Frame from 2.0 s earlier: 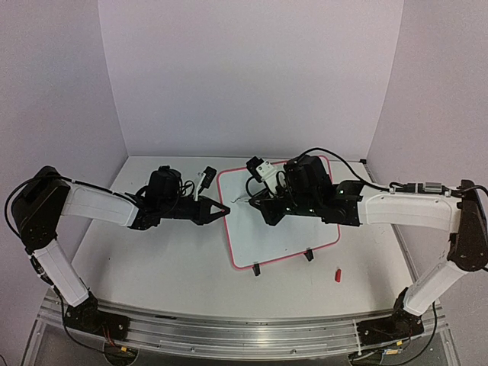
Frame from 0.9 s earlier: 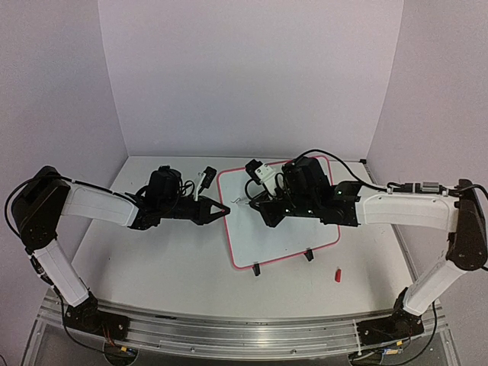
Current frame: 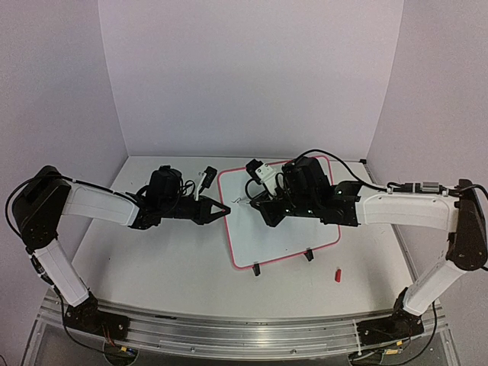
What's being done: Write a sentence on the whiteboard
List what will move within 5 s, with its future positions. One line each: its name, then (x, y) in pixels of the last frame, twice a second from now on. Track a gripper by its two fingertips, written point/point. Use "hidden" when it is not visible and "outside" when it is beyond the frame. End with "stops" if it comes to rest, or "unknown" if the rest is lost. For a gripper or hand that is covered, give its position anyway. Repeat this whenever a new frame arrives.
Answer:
white marker pen: (250, 204) (250, 202) (249, 201) (252, 205) (256, 211) (259, 208) (262, 201) (262, 202) (260, 205) (259, 208) (259, 211)
robot's right gripper: (253, 203)/(254, 202) (252, 203)/(254, 201) (252, 200)/(253, 199) (254, 203)/(255, 202) (259, 210)/(260, 209) (260, 212)/(262, 211) (265, 200)/(267, 199) (265, 202)/(266, 201) (264, 205)/(266, 204) (261, 206)/(263, 205) (263, 211)/(264, 210)

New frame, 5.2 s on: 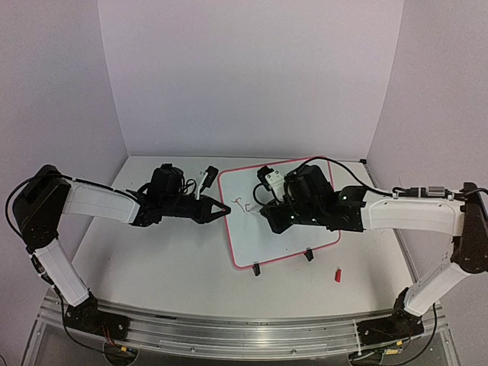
white marker pen: (260, 211) (261, 207) (261, 205) (268, 204) (267, 207) (265, 209) (264, 210) (266, 204) (264, 197) (268, 204) (270, 209)
robot's right gripper: (264, 211)/(265, 210) (264, 206)/(265, 205) (262, 205)/(263, 204) (271, 204)/(272, 203) (269, 207)/(271, 206) (267, 207)/(269, 206) (268, 210)/(269, 209) (270, 204)/(272, 203) (267, 197)/(268, 196) (271, 202)/(272, 201) (272, 209)/(273, 208)

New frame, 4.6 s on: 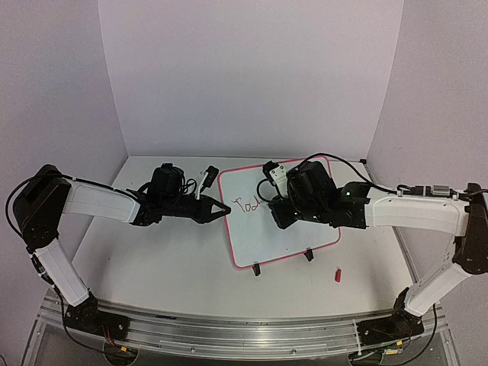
white marker pen: (268, 205) (270, 210) (278, 202) (279, 202) (276, 205) (275, 206) (275, 207) (275, 202) (277, 203) (279, 206) (280, 201)
robot's right gripper: (272, 204)/(273, 203) (272, 209)/(273, 208) (284, 196)/(286, 195) (279, 206)/(280, 206) (279, 204)/(280, 203) (275, 203)/(276, 202) (277, 207)/(278, 206) (279, 201)/(280, 200) (279, 203)/(280, 203) (282, 206)/(283, 206) (281, 199)/(283, 198)

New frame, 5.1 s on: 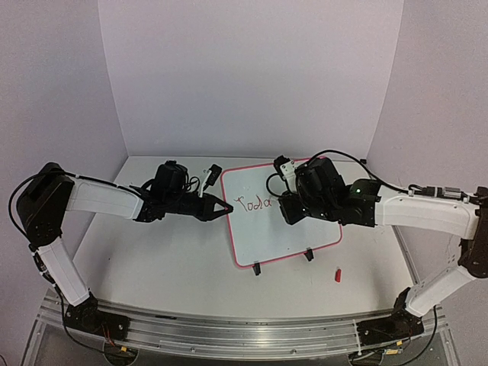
white marker pen: (281, 200) (279, 201) (280, 203) (280, 202) (283, 202) (288, 209) (289, 209) (289, 209) (289, 209) (286, 209) (290, 205)
robot's right gripper: (281, 200)/(283, 199) (283, 200)/(284, 199) (283, 202)/(285, 201) (284, 202)/(285, 201) (286, 200)/(287, 199) (293, 210)/(295, 210) (290, 196)/(291, 195) (292, 200)/(294, 200) (295, 212)/(296, 211) (290, 214)/(292, 214) (290, 211)/(292, 210)

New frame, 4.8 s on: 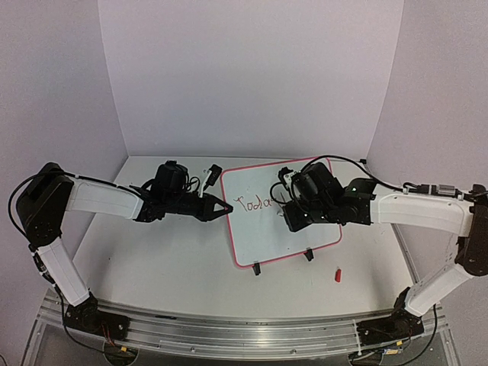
white marker pen: (284, 209) (301, 197) (308, 191) (306, 190) (308, 188) (308, 189) (307, 191) (307, 194) (308, 202) (308, 195) (316, 193)
robot's right gripper: (287, 212)/(289, 212) (303, 197)/(304, 197) (307, 195)/(308, 195) (305, 193)/(307, 193) (306, 190)/(308, 190) (307, 195)/(309, 195) (307, 196)/(309, 196) (307, 196)/(309, 196) (308, 206)/(310, 205) (308, 198)/(309, 198) (316, 196)/(318, 196)

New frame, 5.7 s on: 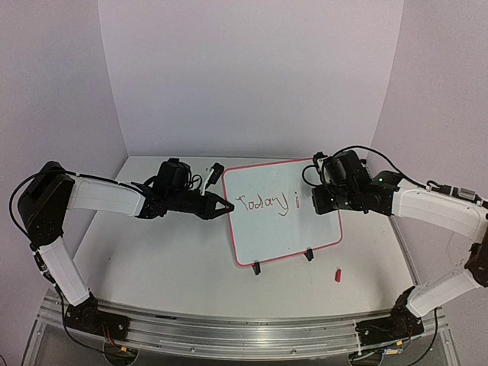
white marker pen: (314, 194) (310, 188) (309, 189) (310, 193) (313, 195) (312, 197) (303, 204) (286, 217) (271, 230) (269, 226) (265, 225)
robot's right gripper: (317, 196)/(319, 196) (313, 192)/(315, 191) (310, 192)/(311, 192) (312, 196)/(314, 196) (317, 200)/(318, 199) (313, 202)/(315, 202) (314, 200)/(315, 199) (292, 212)/(294, 211) (272, 231)/(273, 230) (270, 227)/(272, 227) (267, 225)/(269, 224)

